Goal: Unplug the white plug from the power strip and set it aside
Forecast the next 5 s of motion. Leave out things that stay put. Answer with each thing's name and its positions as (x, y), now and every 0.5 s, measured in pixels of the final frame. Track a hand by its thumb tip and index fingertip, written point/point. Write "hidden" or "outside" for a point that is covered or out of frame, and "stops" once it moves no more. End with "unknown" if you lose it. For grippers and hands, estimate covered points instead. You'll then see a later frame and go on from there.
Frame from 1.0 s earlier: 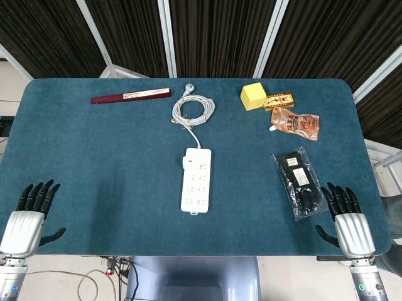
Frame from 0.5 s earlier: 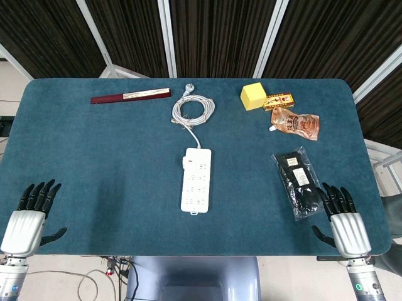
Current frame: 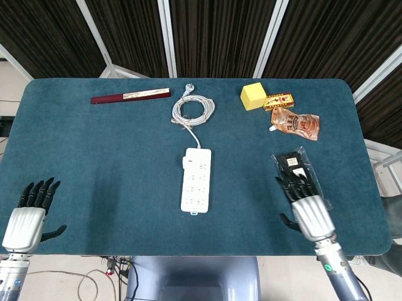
left robot hand: (66, 226)/(60, 182) (67, 217)/(60, 172) (97, 194)/(96, 149) (131, 183)/(137, 141) (159, 182)/(169, 146) (176, 180)/(186, 150) (182, 178)/(192, 150) (187, 174)/(195, 151) (189, 172)/(195, 152) (189, 171)/(195, 152) (193, 171)/(200, 152)
right robot hand: (281, 214)/(276, 177) (222, 218)/(205, 189) (204, 228)/(188, 203) (203, 228)/(187, 203) (204, 228)/(189, 204) (204, 228)/(189, 205) (204, 228)/(190, 205) (206, 227)/(192, 204) (207, 226)/(193, 203) stops

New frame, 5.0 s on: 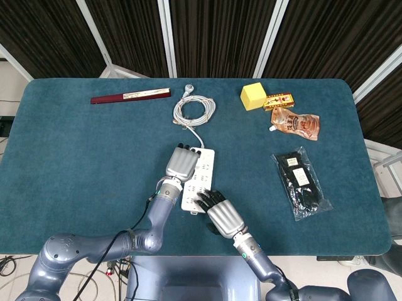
white plug adapter: hidden hidden hidden hidden (193, 162) (195, 158) (191, 151) (169, 155) (150, 164) (136, 169) (133, 166)
left robot hand: (193, 171)/(200, 152) (190, 172)/(196, 154) (195, 171)/(200, 153) (191, 171)/(197, 153) (194, 169)/(199, 151) (195, 164)/(200, 147) (189, 158)/(193, 140) (167, 162)/(171, 144) (149, 171)/(155, 150) (139, 177)/(144, 147) (125, 182)/(126, 143)
right robot hand: (208, 224)/(195, 201) (208, 224)/(195, 202) (209, 225)/(196, 202) (209, 225)/(196, 202) (209, 224)/(196, 201) (209, 224)/(197, 201) (210, 223)/(197, 198) (212, 217)/(198, 192) (212, 216)/(199, 191) (217, 213)/(206, 187) (245, 201)/(236, 168)

